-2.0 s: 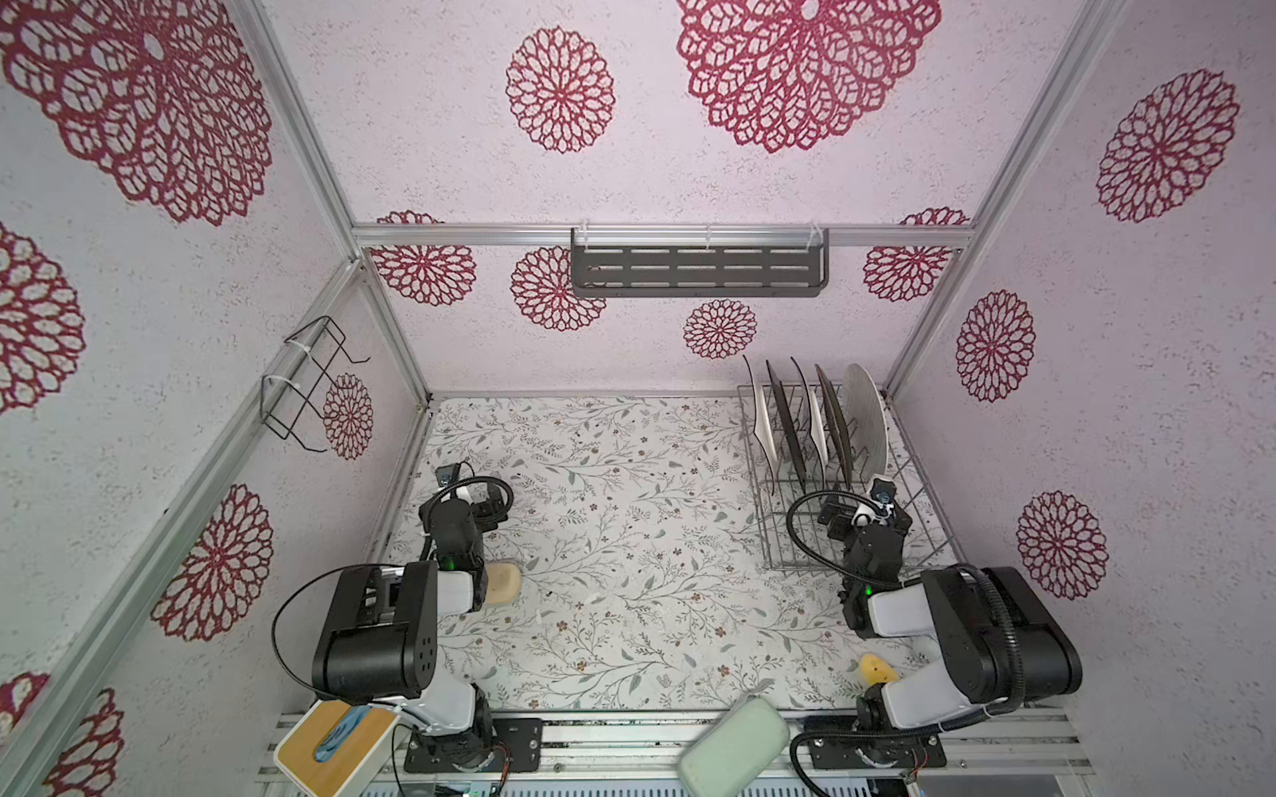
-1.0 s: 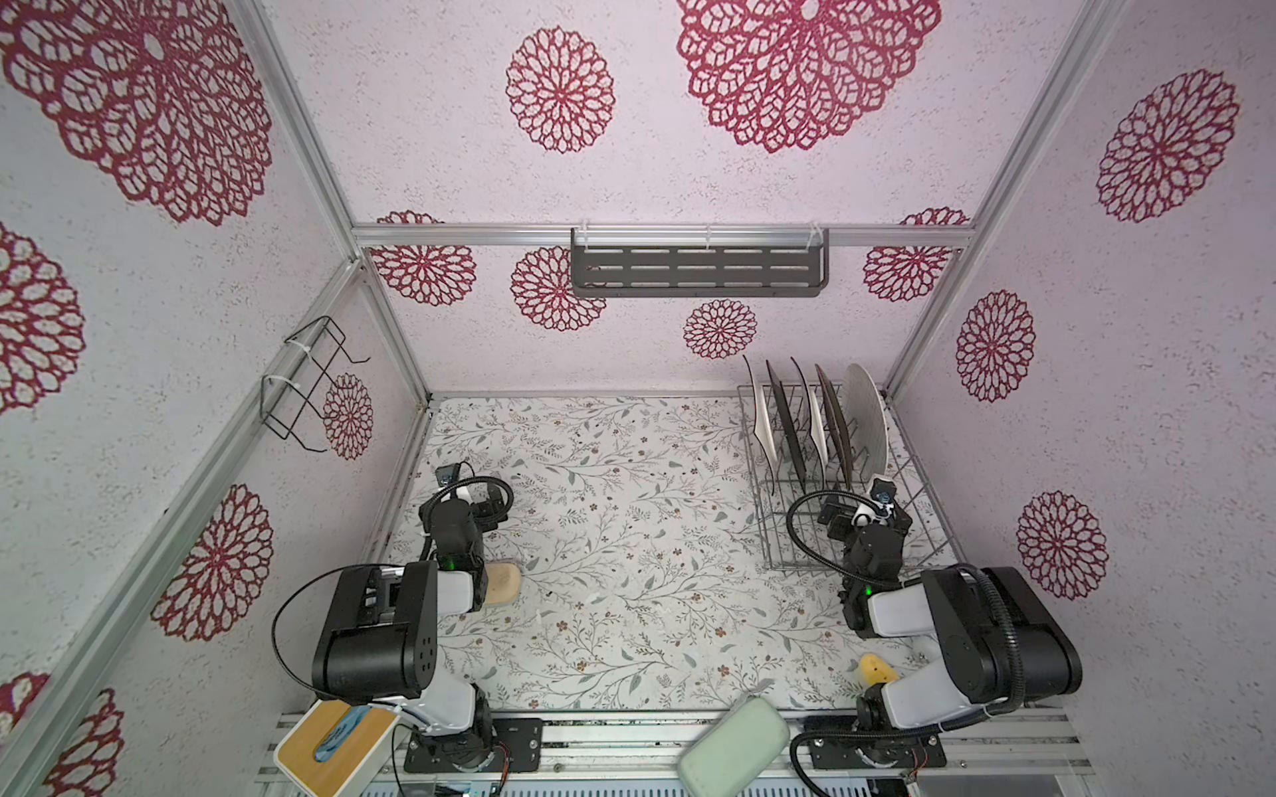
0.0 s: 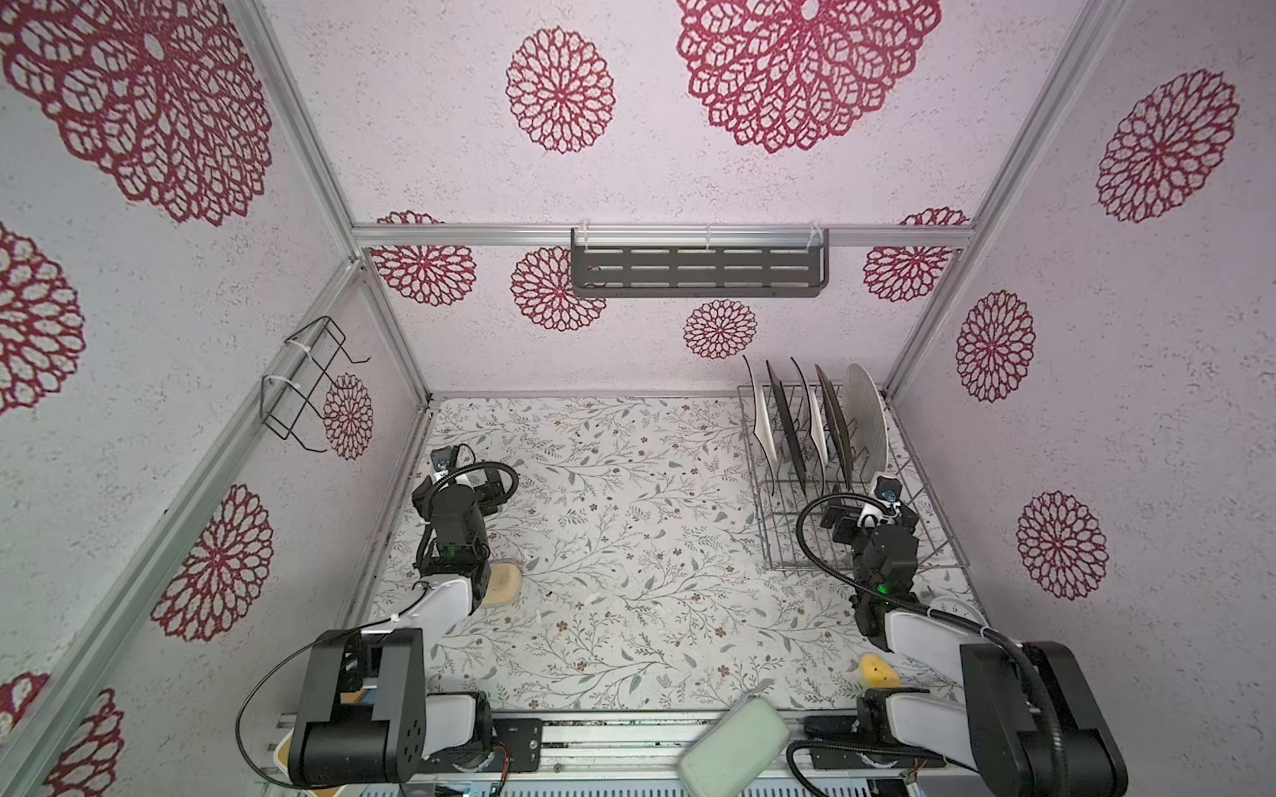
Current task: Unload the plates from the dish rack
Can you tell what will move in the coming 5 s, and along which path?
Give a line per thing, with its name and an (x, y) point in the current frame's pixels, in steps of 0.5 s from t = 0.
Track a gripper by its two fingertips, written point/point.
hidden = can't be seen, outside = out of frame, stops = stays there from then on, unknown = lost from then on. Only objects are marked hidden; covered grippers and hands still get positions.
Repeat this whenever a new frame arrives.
robot's left gripper: (431, 479)/(484, 464) (478, 477)/(530, 464) (526, 489)/(575, 480) (545, 492)/(592, 484) stops
robot's right gripper: (835, 489)/(891, 498) (845, 464)/(904, 474) (855, 447)/(916, 456) (861, 420)/(913, 422) (866, 419)/(895, 419) (870, 415)/(890, 414) (876, 417)/(887, 415) (879, 417)/(883, 416) (879, 417)/(883, 416) (885, 408)/(890, 407) (894, 400)/(899, 399)

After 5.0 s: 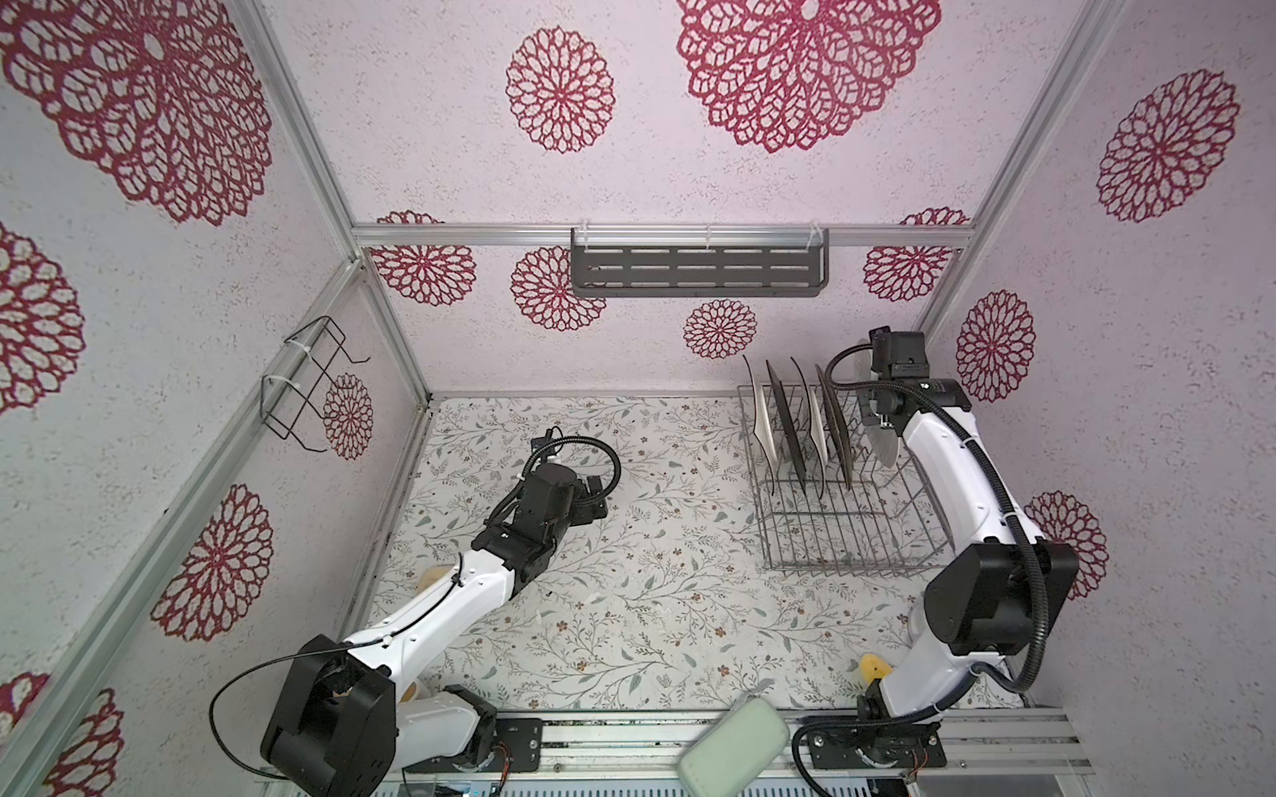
round white plaid plate: (877, 406) (879, 385) (862, 338) (831, 356) (752, 392) (729, 390) (715, 388) (708, 384) (698, 388) (697, 387) (687, 393)
robot's left gripper: (550, 490)/(600, 482) (547, 490)/(598, 482) (553, 490)/(604, 481) (548, 489)/(600, 478) (555, 484)/(603, 469) (588, 474)/(627, 457) (618, 449)/(649, 433) (641, 434)/(658, 419) (646, 423)/(652, 416) (645, 413)/(646, 411) (637, 416)/(638, 414)
robot's right gripper: (894, 400)/(899, 399) (893, 380)/(898, 379) (896, 358)/(902, 357) (864, 391)/(870, 391) (786, 430)/(789, 431) (762, 434)/(764, 436) (747, 432)/(748, 434) (742, 431)/(743, 433) (736, 435)/(736, 437) stops

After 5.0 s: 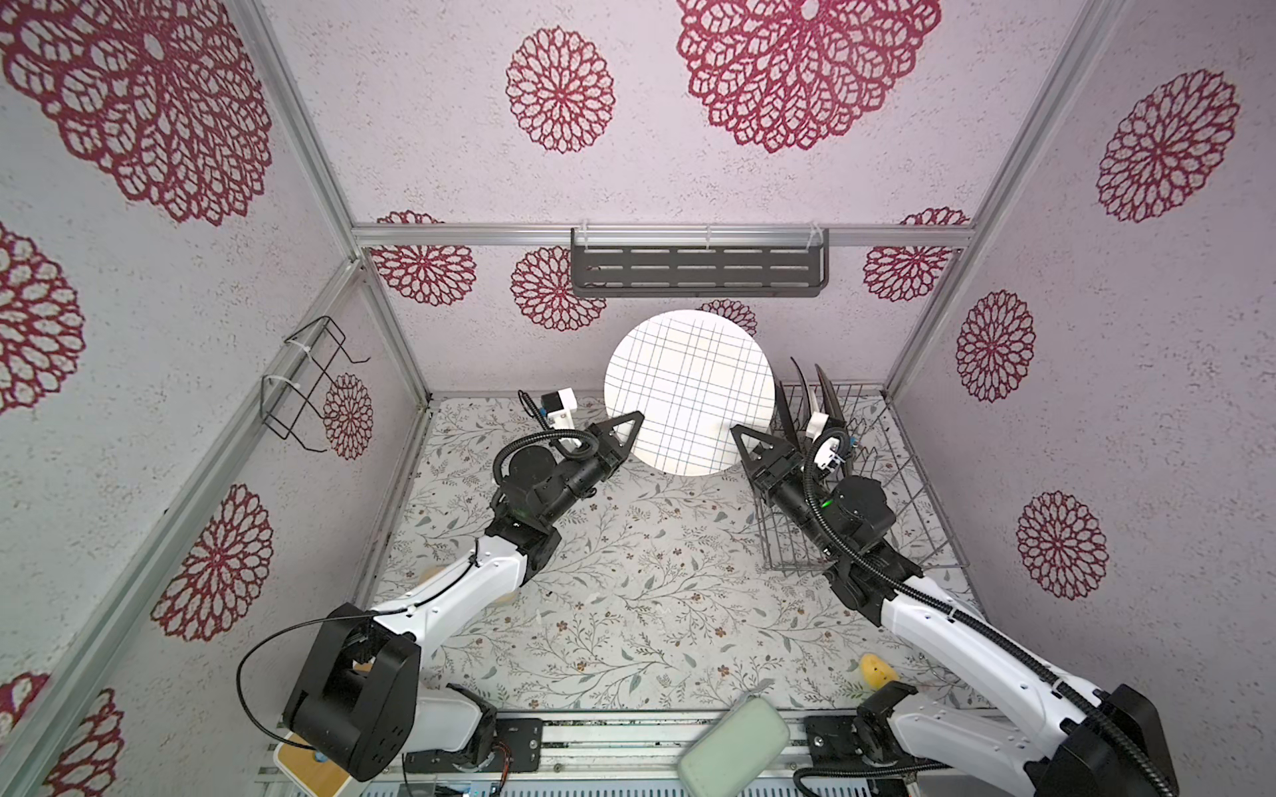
round white plaid plate: (690, 393) (643, 398) (588, 411) (528, 434) (509, 450) (499, 451) (496, 459) (498, 464) (500, 464) stops
robot's left gripper: (639, 416)/(640, 415) (601, 421)/(602, 419) (552, 438)/(553, 435) (497, 462)/(498, 460) (480, 482)/(481, 479) (472, 477)/(472, 474) (470, 482)/(471, 479) (474, 485)/(474, 482) (474, 485)/(474, 482) (473, 490)/(475, 477) (469, 510)/(477, 476)
robot's right gripper: (733, 429)/(737, 442) (734, 426)/(739, 442) (728, 436)/(736, 452) (706, 466)/(724, 479) (675, 496)/(702, 504) (656, 497)/(687, 503) (632, 507)/(665, 512) stops

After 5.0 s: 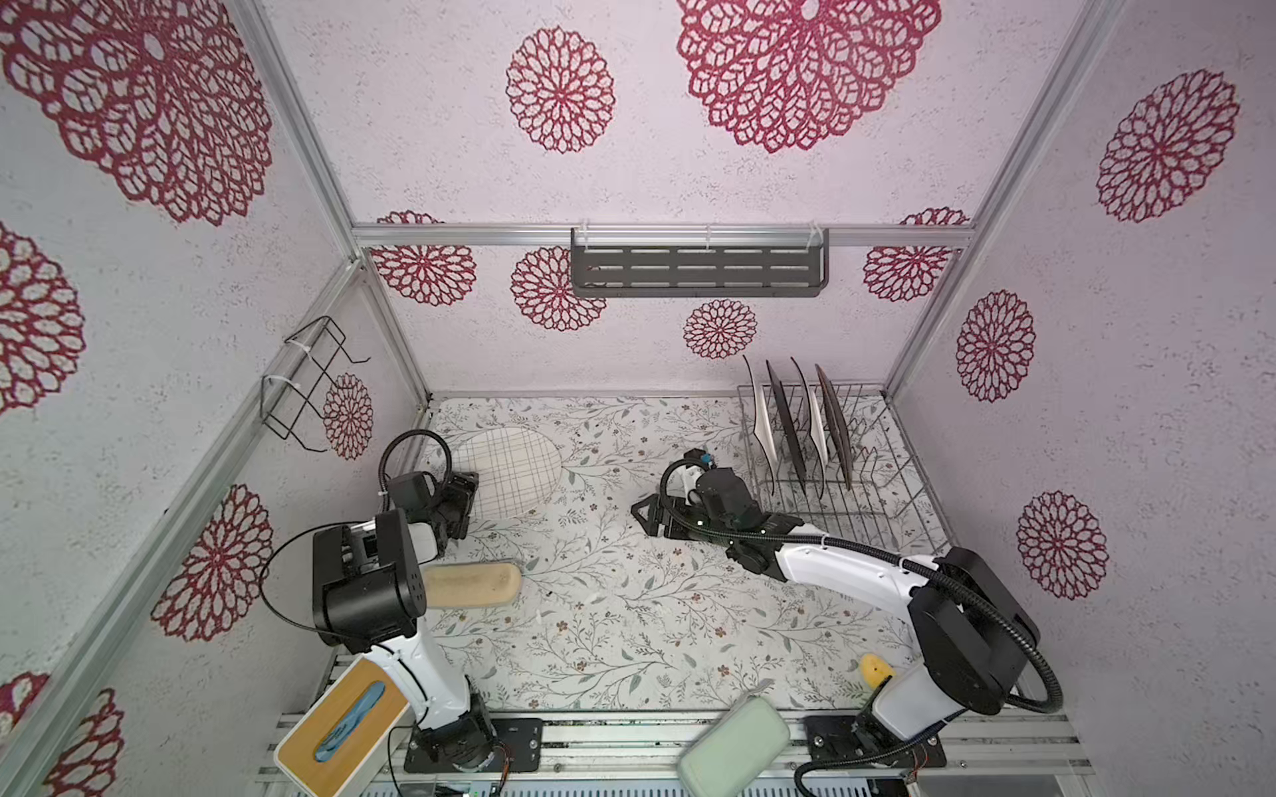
robot's left gripper: (468, 511)/(476, 475) (451, 519)/(466, 477) (449, 497)/(474, 458) (503, 514)/(539, 482) (529, 515)/(566, 487) (539, 505)/(577, 480) (535, 497)/(576, 473) (543, 494)/(583, 470) (542, 488)/(582, 464) stops
robot's right gripper: (633, 510)/(669, 514) (660, 507)/(699, 511) (689, 491)/(733, 492) (715, 455)/(766, 455) (755, 431)/(817, 431) (770, 409)/(826, 407) (791, 399)/(831, 396) (800, 396)/(830, 393) (804, 398)/(827, 395) stops

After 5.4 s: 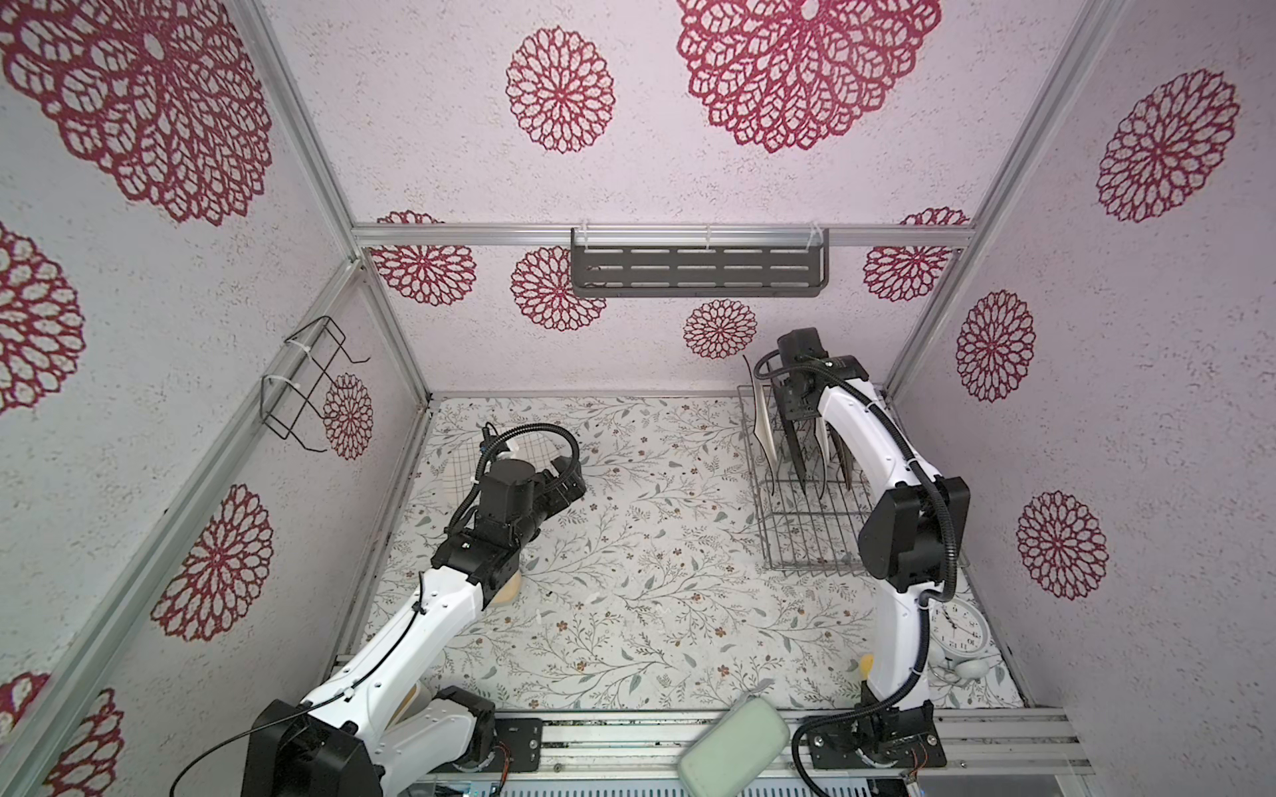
robot's left gripper: (538, 488)/(579, 463) (539, 485)/(580, 460) (539, 485)/(580, 460) (542, 486)/(583, 461) (549, 486)/(590, 462) (553, 484)/(594, 461) (555, 484)/(596, 461) (556, 484)/(597, 462) (559, 482)/(601, 461) (567, 481)/(609, 460) (576, 480)/(619, 460)
robot's right gripper: (815, 405)/(824, 403) (815, 405)/(823, 403) (813, 405)/(822, 403) (812, 405)/(820, 403) (812, 404)/(820, 402) (814, 395)/(822, 392) (810, 394)/(818, 391) (810, 383)/(819, 380) (809, 373)/(818, 370) (811, 363)/(821, 359) (822, 352)/(833, 349)

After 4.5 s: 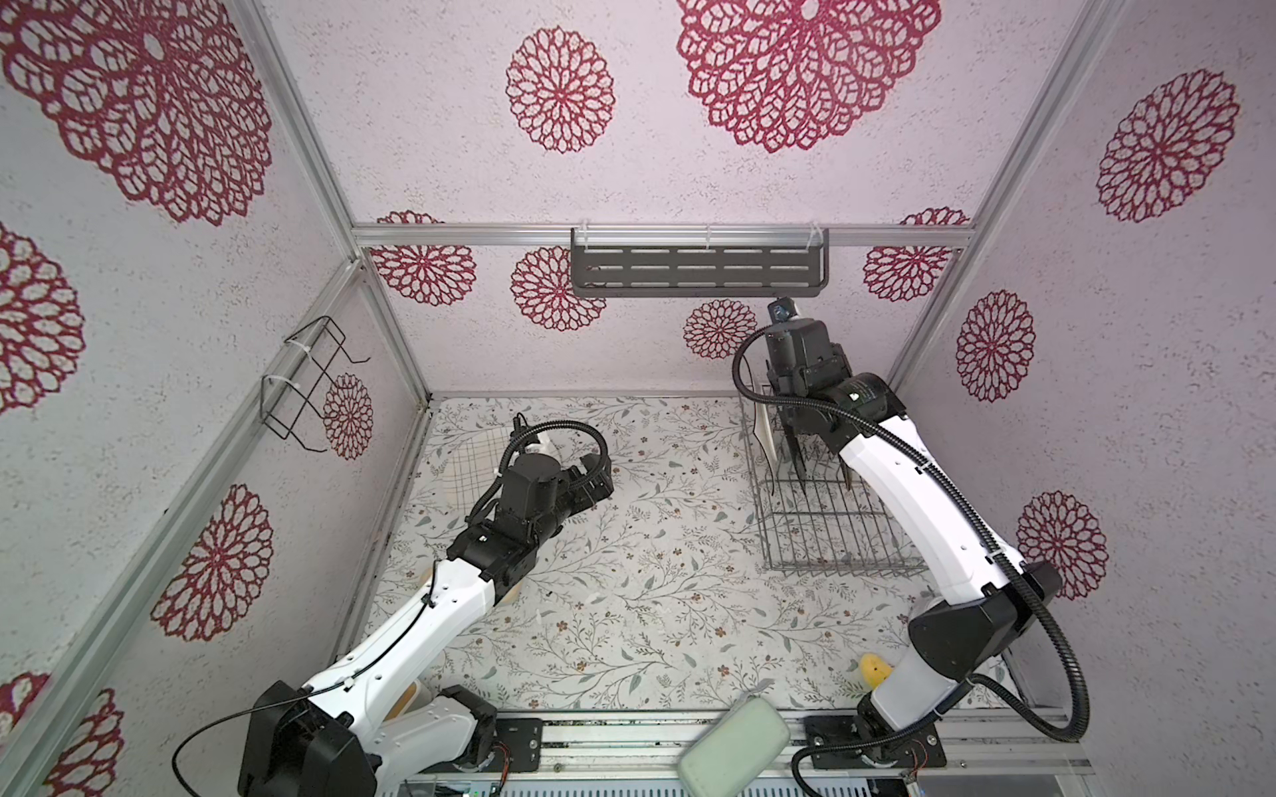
square white black-rimmed plate: hidden hidden (824, 354) (786, 372) (731, 394) (676, 416) (660, 406) stops
robot's left gripper: (567, 481)/(609, 460) (576, 480)/(619, 460) (581, 481)/(625, 462) (572, 476)/(616, 456) (537, 487)/(580, 464) (535, 500)/(574, 476) (546, 500)/(576, 474) (568, 489)/(589, 463) (585, 473)/(600, 446) (598, 460)/(609, 433) (606, 454)/(616, 427)
robot's right gripper: (811, 363)/(821, 359) (822, 352)/(833, 349) (851, 358)/(864, 358) (804, 380)/(815, 381) (747, 412)/(754, 415) (708, 418)/(714, 421) (690, 412)/(696, 416) (688, 411)/(693, 414) (688, 420)/(693, 424) stops

